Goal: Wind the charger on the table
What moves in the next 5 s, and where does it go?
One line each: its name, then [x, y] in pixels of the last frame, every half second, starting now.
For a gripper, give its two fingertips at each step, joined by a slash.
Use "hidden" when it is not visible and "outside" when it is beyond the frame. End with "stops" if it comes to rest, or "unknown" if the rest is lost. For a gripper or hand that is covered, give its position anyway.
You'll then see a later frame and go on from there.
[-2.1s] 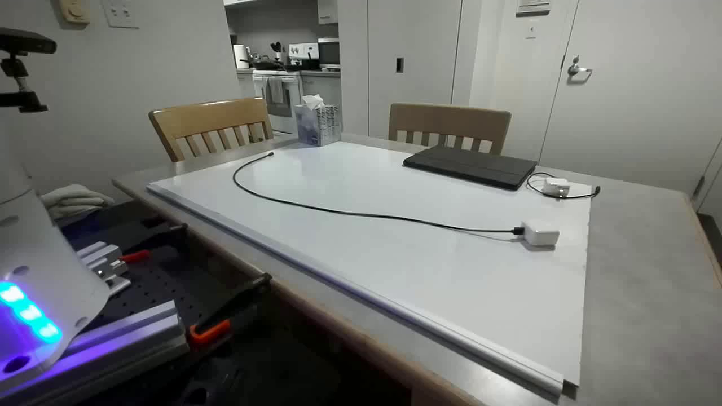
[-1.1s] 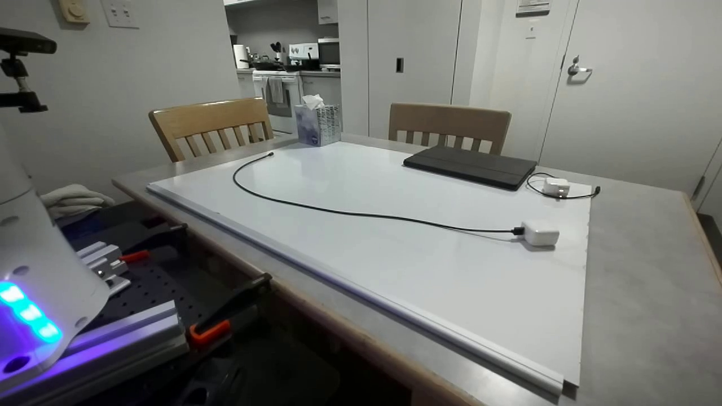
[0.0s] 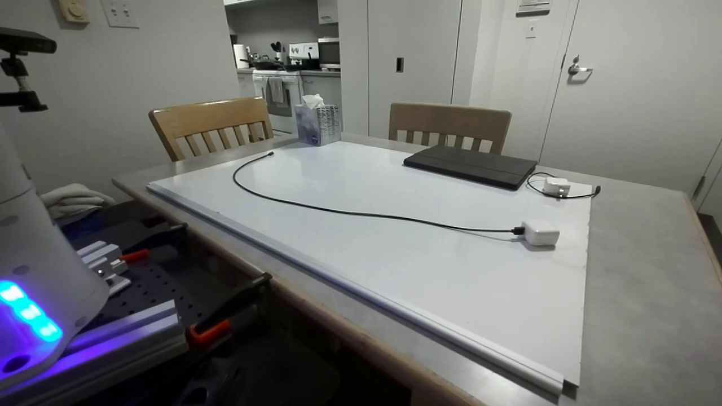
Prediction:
gripper: outside outside outside [509, 20]/[460, 23] [534, 99]/[489, 91] [521, 125]/[476, 110] [531, 132]/[486, 118] [548, 169]/[502, 153] [582, 193]/[530, 177] [586, 220]/[538, 199] [585, 220]/[537, 199]

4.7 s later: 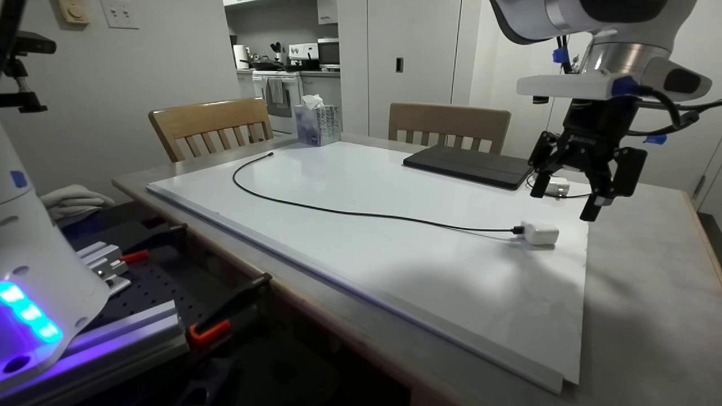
white charger with black cable: [406, 215] [406, 215] [406, 215] [406, 215] [406, 215] [406, 215] [406, 215] [400, 214] [390, 212] [380, 211] [374, 209]
gripper: [587, 221]/[538, 200] [579, 222]/[532, 202] [560, 241]/[519, 217] [570, 247]/[528, 220] [554, 249]/[518, 220] [550, 235]/[519, 205] [552, 241]/[520, 211] [543, 245]/[523, 225] [537, 241]/[515, 228] [519, 229]/[495, 220] [512, 224]/[487, 217]

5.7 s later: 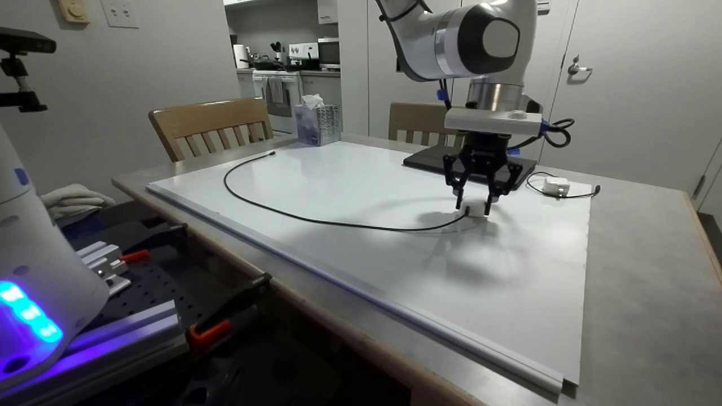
white charger with black cable: [364, 206] [354, 203] [349, 201] [348, 200] [347, 198] [345, 195] [338, 190] [328, 188] [322, 186] [317, 184] [313, 182]
gripper: [486, 213]/[461, 209] [462, 203]/[439, 201] [457, 200]/[436, 200] [449, 196]/[431, 198] [446, 193]/[431, 196] [433, 187]/[422, 190] [414, 179]/[410, 183] [380, 173]/[380, 176] [376, 172]/[378, 175] [355, 169]/[362, 170] [347, 170]/[358, 168]

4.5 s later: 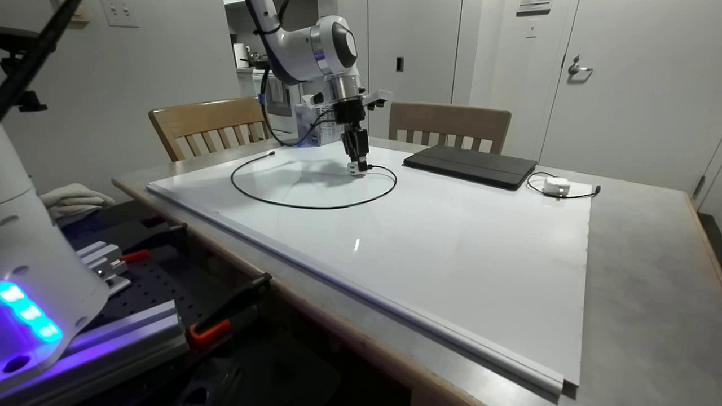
gripper: [357, 169]/[363, 170] [347, 170]/[358, 169] [344, 170]/[356, 169] [339, 170]/[352, 169] [320, 172]/[335, 172] [319, 176]/[339, 175] [307, 169]/[332, 167] [297, 164]/[324, 160] [272, 164]/[298, 163] [259, 159]/[285, 160] [258, 160]/[284, 161]

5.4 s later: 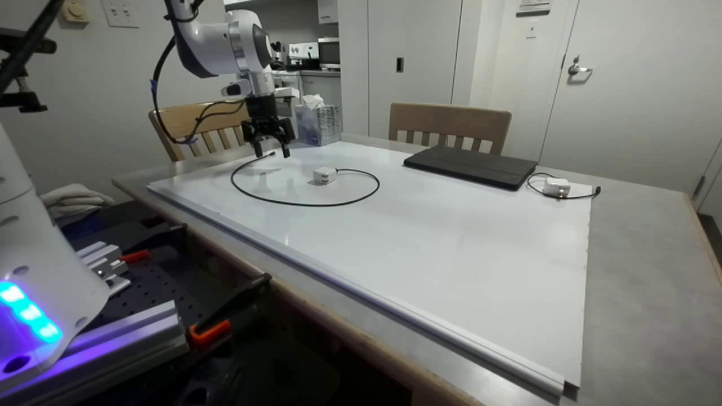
gripper: [261, 155]/[286, 156] [234, 142]/[261, 147] [231, 144]/[258, 149] [245, 146]/[269, 153] [236, 150]/[259, 155] [225, 147]/[248, 151] [231, 142]/[254, 146] [250, 140]/[270, 145] [254, 142]/[274, 147] [259, 146]/[279, 151] [255, 152]/[275, 157]

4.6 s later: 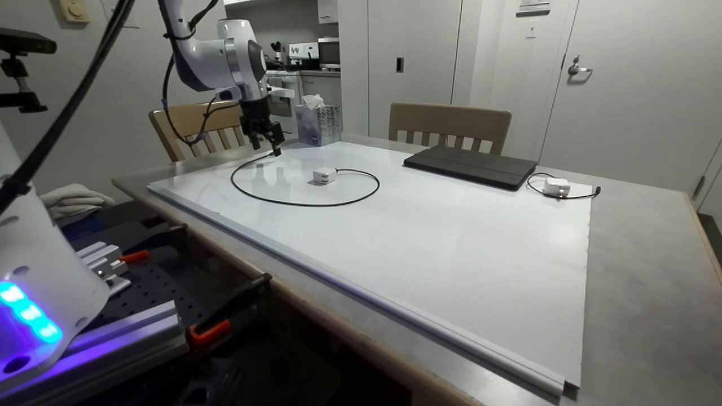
white charger with black cable: [306, 184] [306, 184] [306, 184] [309, 182] [313, 180] [318, 178] [324, 175] [330, 173] [336, 173] stops
gripper: [257, 148]/[277, 154] [255, 152]/[274, 158] [262, 156]/[271, 158] [270, 158]/[271, 158] [292, 147]/[293, 148] [299, 144]/[299, 145] [317, 139]/[317, 140] [360, 127]/[361, 127] [381, 132]/[381, 132] [384, 136]/[384, 136] [379, 156]/[378, 156]

